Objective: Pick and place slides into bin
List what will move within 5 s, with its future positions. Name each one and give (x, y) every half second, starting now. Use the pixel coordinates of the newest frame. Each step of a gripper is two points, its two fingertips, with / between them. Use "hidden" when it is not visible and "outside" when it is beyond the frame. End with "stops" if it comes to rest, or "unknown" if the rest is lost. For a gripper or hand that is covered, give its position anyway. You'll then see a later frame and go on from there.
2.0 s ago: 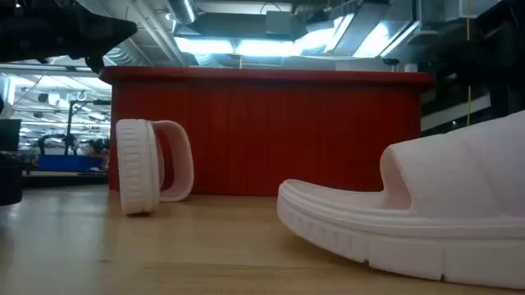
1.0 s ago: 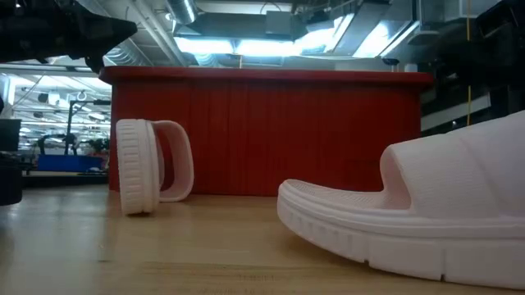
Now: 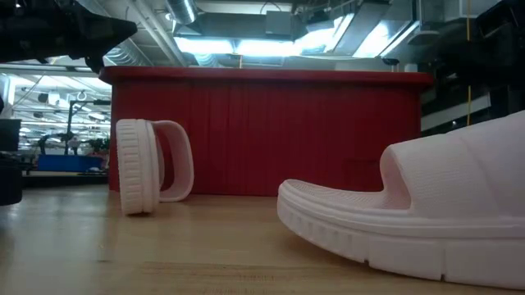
right gripper: (434, 54)/(436, 49) (434, 54)/(436, 49) (433, 50)/(435, 46) (429, 41)/(431, 36) (439, 18)/(442, 14) outside outside outside outside outside outside

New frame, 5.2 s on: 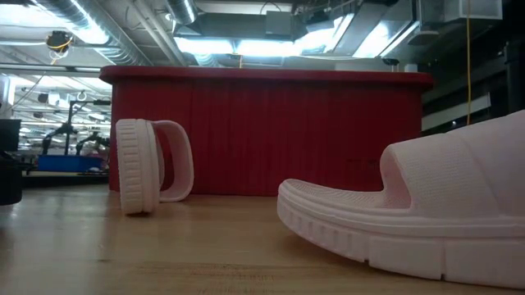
right gripper: outside outside outside outside outside outside (396, 18)/(409, 30) (398, 17)/(411, 30) (411, 14)/(429, 29) (411, 15)/(428, 29) (420, 32)/(440, 45)

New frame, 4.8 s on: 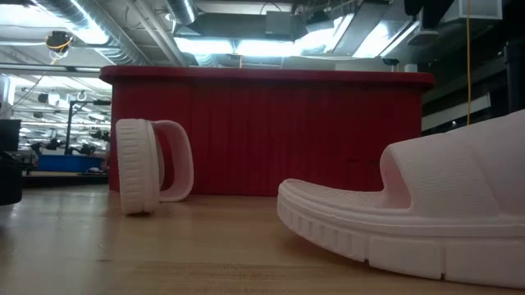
right gripper: (411, 15)/(428, 29) (435, 59)/(457, 68) (447, 67)/(480, 71) (441, 83)/(480, 88) (422, 104)/(463, 113) (404, 125)/(447, 139) (404, 138)/(448, 154) (404, 142)/(450, 158) (409, 146)/(452, 160) (424, 164)/(454, 174) (433, 167)/(446, 171)

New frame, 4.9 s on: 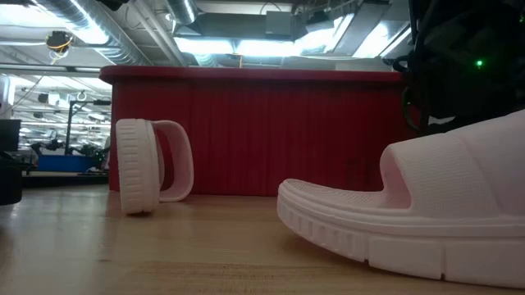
black slide sandal: hidden hidden hidden (376, 51) (354, 41) (328, 28) (301, 15) (314, 24) (327, 33) (333, 55) hidden
left gripper: outside outside outside outside outside outside outside outside (194, 11)/(196, 7) (192, 21)/(194, 16) (189, 26)/(192, 22)
right gripper: (434, 171)/(447, 175) (429, 151)/(442, 155) (408, 93)/(422, 96) (387, 35)/(401, 36) outside outside outside outside (323, 15)/(333, 15) (325, 44)/(334, 45) (324, 82)/(333, 83)

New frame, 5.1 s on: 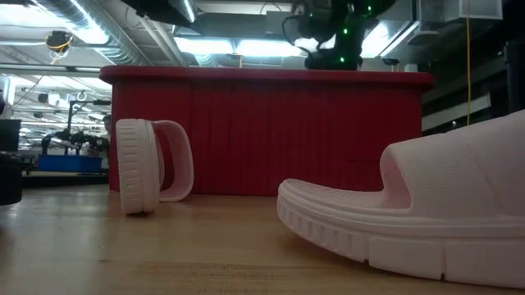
left gripper: (189, 27)/(191, 23) (189, 28)/(192, 24) (192, 35)/(195, 30) (194, 39)/(197, 34) (194, 39)/(197, 34) (194, 39)/(197, 34) (194, 39)/(197, 34) (194, 39)/(197, 34) (194, 39)/(197, 34) (194, 36)/(197, 32) (194, 31)/(197, 27)
right gripper: (323, 89)/(332, 90) (326, 102)/(335, 102) (327, 109)/(337, 110) (329, 112)/(338, 113) (330, 128)/(339, 129) (330, 139)/(341, 140) (330, 140)/(342, 141) (325, 140)/(347, 141) (319, 138)/(351, 141) (314, 121)/(344, 127) (310, 94)/(330, 103)

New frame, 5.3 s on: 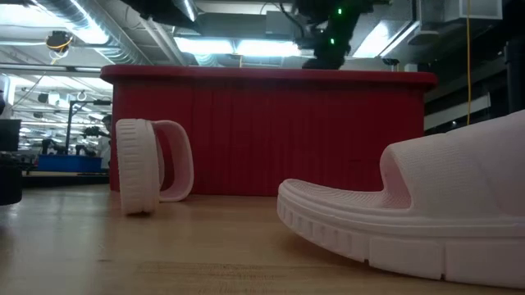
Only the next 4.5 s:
right gripper: (308, 77)/(322, 88) (285, 20)/(300, 52) outside outside outside outside outside outside outside outside

